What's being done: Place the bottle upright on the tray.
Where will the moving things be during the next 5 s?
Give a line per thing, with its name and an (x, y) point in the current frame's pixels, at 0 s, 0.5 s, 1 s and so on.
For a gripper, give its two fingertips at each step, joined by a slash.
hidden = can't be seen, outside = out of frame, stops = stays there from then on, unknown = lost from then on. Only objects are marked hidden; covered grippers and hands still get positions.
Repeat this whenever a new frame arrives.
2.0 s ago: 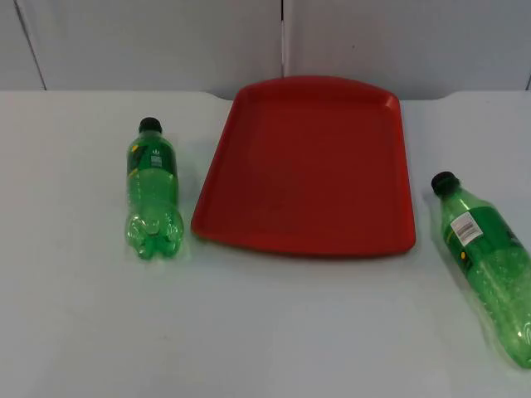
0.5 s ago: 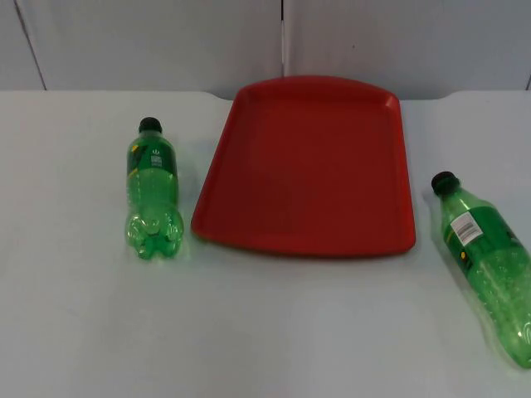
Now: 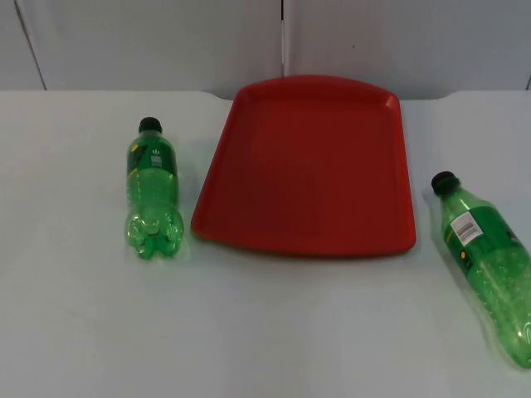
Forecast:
green plastic bottle: (154, 191) (154, 191) (154, 191) (154, 191) (154, 191) (154, 191) (154, 191) (154, 190) (154, 190) (154, 189) (154, 145)
robot's left gripper: outside outside (25, 12)/outside (75, 49)/(142, 25) (104, 95)/(173, 87) (115, 145)/(183, 131) (112, 170)/(178, 153) (128, 176)/(190, 157) (130, 185)/(191, 169) (146, 182)/(178, 174) (150, 179)/(182, 171)

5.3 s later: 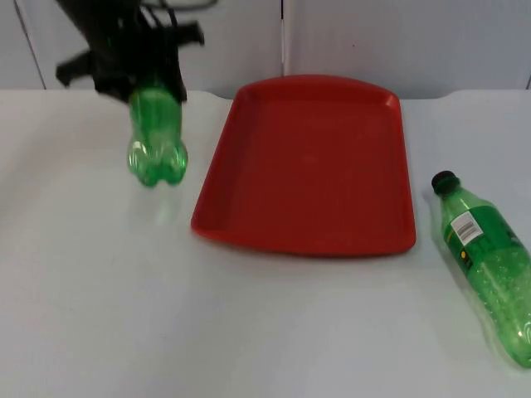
green plastic bottle: (155, 113) hidden hidden hidden hidden hidden (231, 7) (271, 13) (283, 26) (294, 40) (302, 64)
robot's left gripper: (147, 101)/(180, 91) outside outside outside outside outside outside outside outside outside/(322, 5) (296, 33)/(327, 40)

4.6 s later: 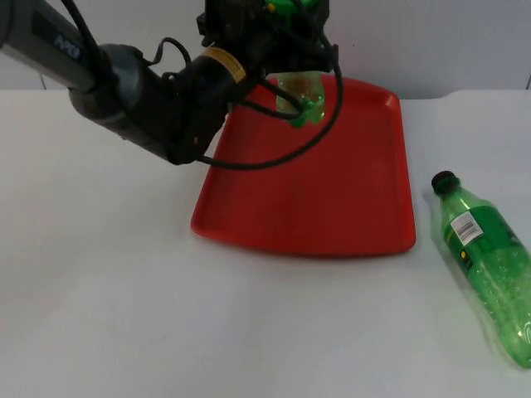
green plastic bottle: (297, 43) (303, 69) (300, 78) (299, 81) (299, 82) stops
robot's left gripper: (291, 3)/(324, 10) (295, 41)/(326, 48) (294, 51)/(324, 59) (294, 56)/(323, 64) (281, 56)/(337, 72) (281, 56)/(337, 72) (279, 54)/(335, 71) (277, 68)/(332, 85) (271, 74)/(327, 88) (250, 82)/(307, 99) (205, 99)/(264, 118)

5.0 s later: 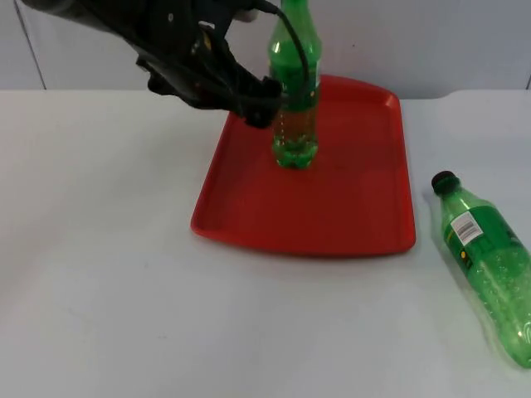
robot's left gripper: (205, 99)/(264, 118) (167, 36)/(237, 57) outside outside outside outside outside outside stops

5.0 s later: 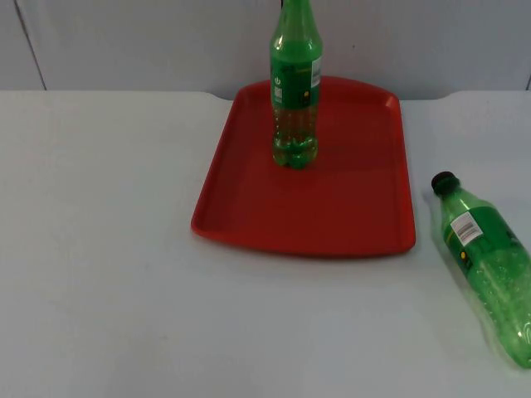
robot's right gripper: outside outside outside outside outside outside outside (516, 207)/outside (476, 214)/outside (451, 236)/(525, 224) (439, 236)/(512, 229)

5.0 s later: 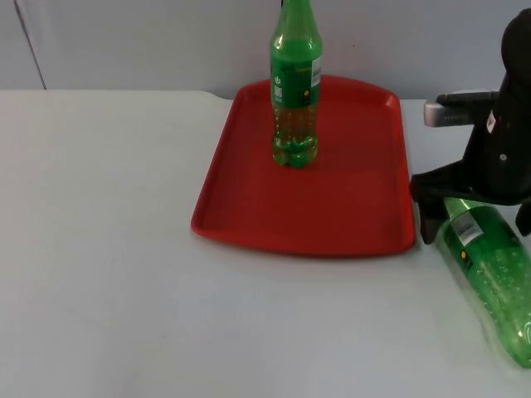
green plastic bottle: (494, 269) (494, 269) (494, 269) (498, 259) (501, 155) (508, 44) (481, 24) (395, 59) (339, 54) (297, 97) (269, 118)
robot's right gripper: (439, 236)/(512, 229) (436, 254)/(509, 250) (439, 254)/(498, 252) (449, 255)/(492, 253) (442, 119)/(485, 117) outside outside outside (301, 8)/outside (260, 61)/(278, 52) (219, 106)/(240, 82)

